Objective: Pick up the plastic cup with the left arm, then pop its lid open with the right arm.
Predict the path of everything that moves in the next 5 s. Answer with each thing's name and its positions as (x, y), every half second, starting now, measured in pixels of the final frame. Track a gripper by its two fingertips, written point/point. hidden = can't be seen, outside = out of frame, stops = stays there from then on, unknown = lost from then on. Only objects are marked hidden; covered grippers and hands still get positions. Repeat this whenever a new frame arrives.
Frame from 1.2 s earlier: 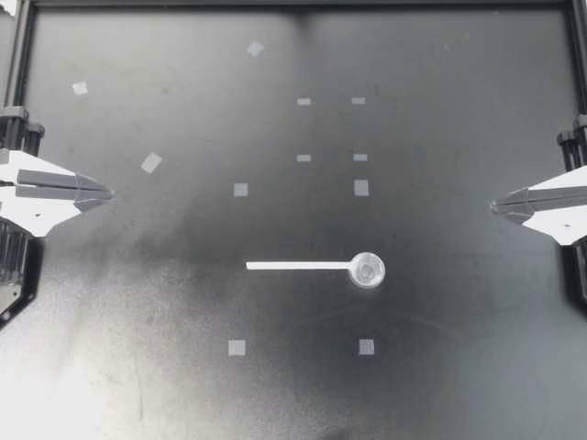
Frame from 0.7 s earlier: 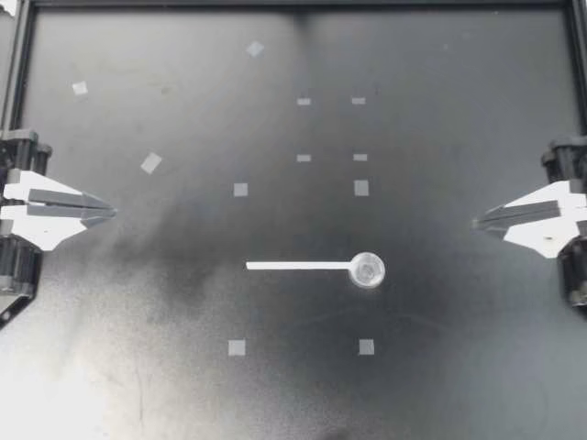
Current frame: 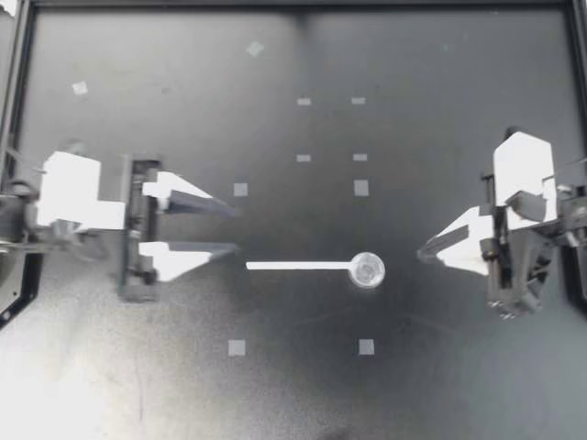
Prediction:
clear plastic cup: (366, 270) (366, 270) (366, 270) (366, 270) (366, 272) (365, 275) (368, 279) (367, 276) (367, 274) (351, 262) (328, 244)
clear plastic lid: (368, 270) (368, 270) (368, 270) (368, 270) (369, 272) (371, 274) (379, 277) (378, 275) (378, 273) (360, 261) (335, 242)
robot's left gripper: (224, 207)/(222, 250) (298, 229)/(297, 276) (325, 244)/(324, 294) (343, 247)/(342, 299) (353, 248)/(352, 300) (355, 250)/(354, 301) (357, 252)/(356, 301) (359, 259)/(359, 292) (358, 266)/(358, 285) (352, 259)/(352, 276) (305, 226)/(306, 245)
robot's right gripper: (428, 250)/(428, 250) (398, 274)/(398, 274) (384, 277)/(384, 277) (384, 267)/(384, 267) (386, 269)/(386, 269) (386, 269)/(386, 269) (386, 270)/(386, 270) (386, 269)/(386, 269) (386, 269)/(386, 269) (397, 264)/(397, 264) (442, 230)/(434, 221)

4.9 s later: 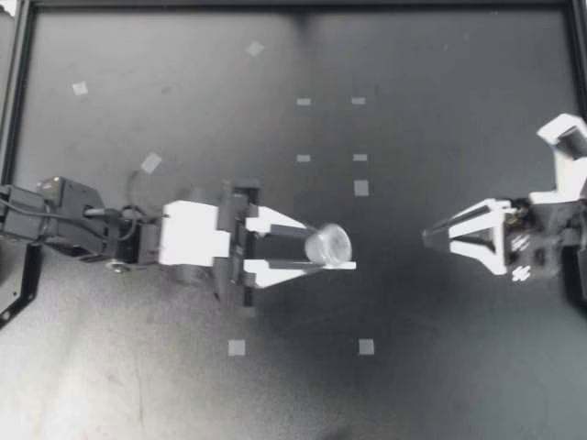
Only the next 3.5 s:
clear plastic cup: (327, 247) (328, 236) (330, 225) (332, 223) (334, 230) (335, 232) stops
clear plastic lid: (336, 244) (334, 234) (333, 223) (345, 215) (362, 221) (360, 235) stops
robot's left gripper: (315, 239)/(314, 258) (318, 213)/(320, 233) (321, 217)/(322, 237) (325, 225)/(327, 244) (326, 227)/(327, 246) (326, 229)/(327, 248) stops
robot's right gripper: (436, 235)/(435, 228) (384, 226)/(373, 218) (377, 239)/(357, 228) (383, 233)/(366, 207) (400, 237)/(390, 180) (400, 253)/(394, 184) stops

